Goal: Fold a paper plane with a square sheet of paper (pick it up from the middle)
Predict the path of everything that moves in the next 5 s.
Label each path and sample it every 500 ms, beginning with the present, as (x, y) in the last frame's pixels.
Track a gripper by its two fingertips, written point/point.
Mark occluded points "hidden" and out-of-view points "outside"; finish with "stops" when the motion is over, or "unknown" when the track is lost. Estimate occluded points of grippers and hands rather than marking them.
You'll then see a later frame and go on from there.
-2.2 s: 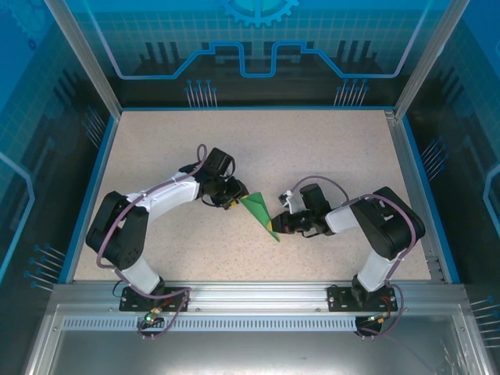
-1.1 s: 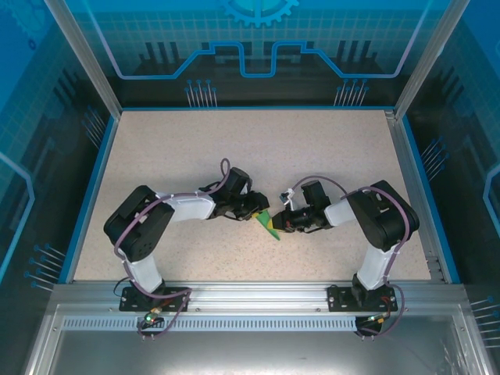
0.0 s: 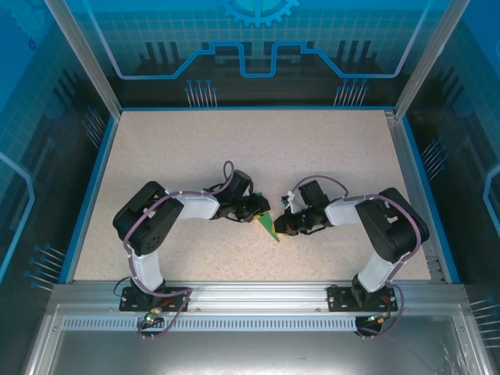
robot's right gripper: (273, 231)/(273, 232) (274, 235)/(275, 235) (276, 239)/(276, 239) (278, 240)/(279, 241) (279, 242)/(279, 242) (280, 244)/(282, 244) (283, 245)/(283, 246) (288, 242)/(291, 243) (272, 234)/(272, 234) stops

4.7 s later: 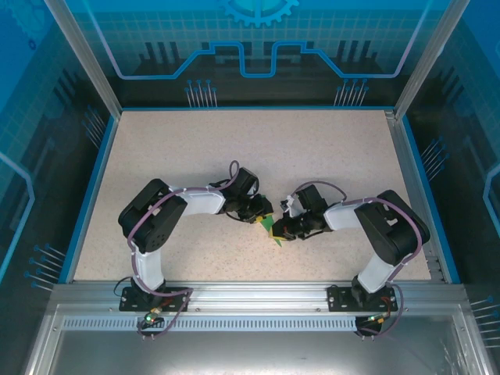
robot's left gripper: (264, 217)/(270, 214) (264, 217)/(270, 214) (264, 217)/(270, 214) (264, 217)/(270, 214) (264, 217)/(270, 214) (264, 216)/(273, 212) (266, 207)/(276, 202) (264, 211)/(274, 206) (259, 206)/(268, 201) (245, 194)/(255, 189) (245, 180)/(251, 175)
robot's right gripper: (271, 236)/(271, 236) (273, 240)/(274, 240) (280, 247)/(280, 247) (275, 236)/(275, 236) (268, 231)/(269, 231) stops

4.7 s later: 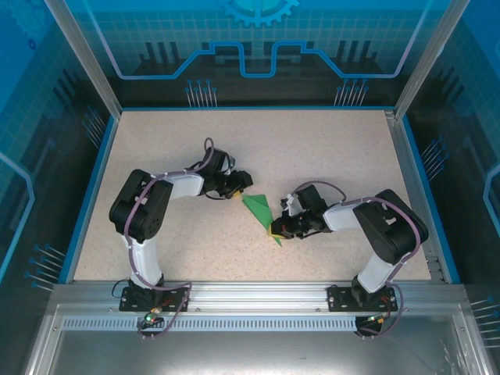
robot's left gripper: (242, 191)/(251, 185) (261, 190)/(267, 187) (265, 214)/(271, 211) stops
robot's right gripper: (270, 234)/(270, 234) (270, 234)/(270, 234) (270, 234)/(270, 234) (270, 231)/(270, 231) (269, 231)/(269, 231) (279, 246)/(279, 246) (276, 229)/(276, 229) (271, 233)/(271, 233) (283, 249)/(283, 249) (269, 228)/(269, 228) (270, 231)/(270, 231)

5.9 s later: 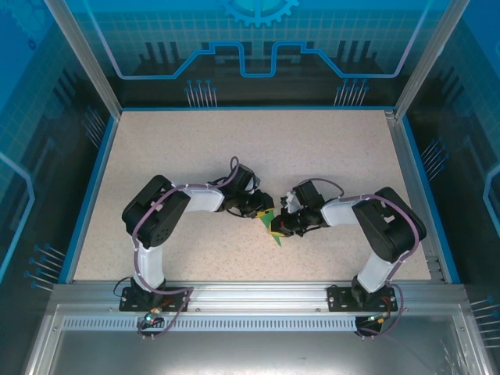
robot's left gripper: (267, 212)/(272, 208) (266, 212)/(272, 208) (265, 212)/(271, 208) (266, 211)/(272, 208) (266, 211)/(274, 207) (267, 209)/(275, 205) (254, 194)/(262, 190) (248, 185)/(255, 180) (257, 207)/(263, 204) (248, 194)/(254, 190) (241, 185)/(250, 180)

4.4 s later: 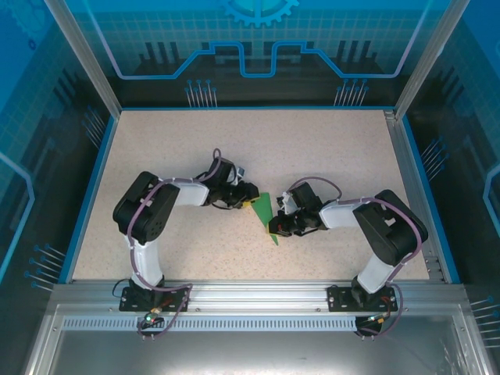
green folded paper plane: (263, 212) (263, 212) (263, 212) (263, 212) (263, 212) (262, 215) (262, 215) (262, 215) (261, 214) (260, 209) (261, 194)
robot's left gripper: (253, 201)/(259, 197) (241, 185)/(249, 180) (242, 204)/(258, 197) (255, 208)/(276, 201) (249, 213)/(267, 207) (239, 217)/(247, 214) (239, 215)/(248, 212) (239, 215)/(248, 212) (238, 216)/(247, 213) (228, 210)/(239, 205) (195, 208)/(206, 199)
robot's right gripper: (269, 233)/(269, 233) (269, 232)/(269, 232) (285, 214)/(291, 216) (299, 222)/(309, 227) (295, 223)/(306, 228) (276, 219)/(287, 223) (265, 218)/(276, 221) (260, 223)/(270, 225) (260, 224)/(266, 224) (265, 217)/(265, 217) (264, 192)/(264, 192)

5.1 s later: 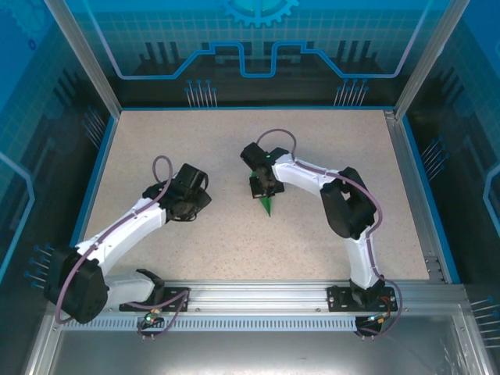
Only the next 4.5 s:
robot's left gripper: (192, 208)/(203, 199) (187, 217)/(198, 208) (188, 217)/(199, 207) (189, 216)/(202, 206) (188, 215)/(205, 203) (158, 198)/(185, 186) (144, 189)/(171, 181) (155, 182)/(181, 178) stops
robot's right gripper: (265, 194)/(265, 194) (266, 199)/(267, 199) (263, 200)/(269, 199) (260, 199)/(269, 198) (259, 186)/(276, 184) (334, 168)/(361, 171) (337, 187)/(361, 187) (322, 179)/(347, 175) stops

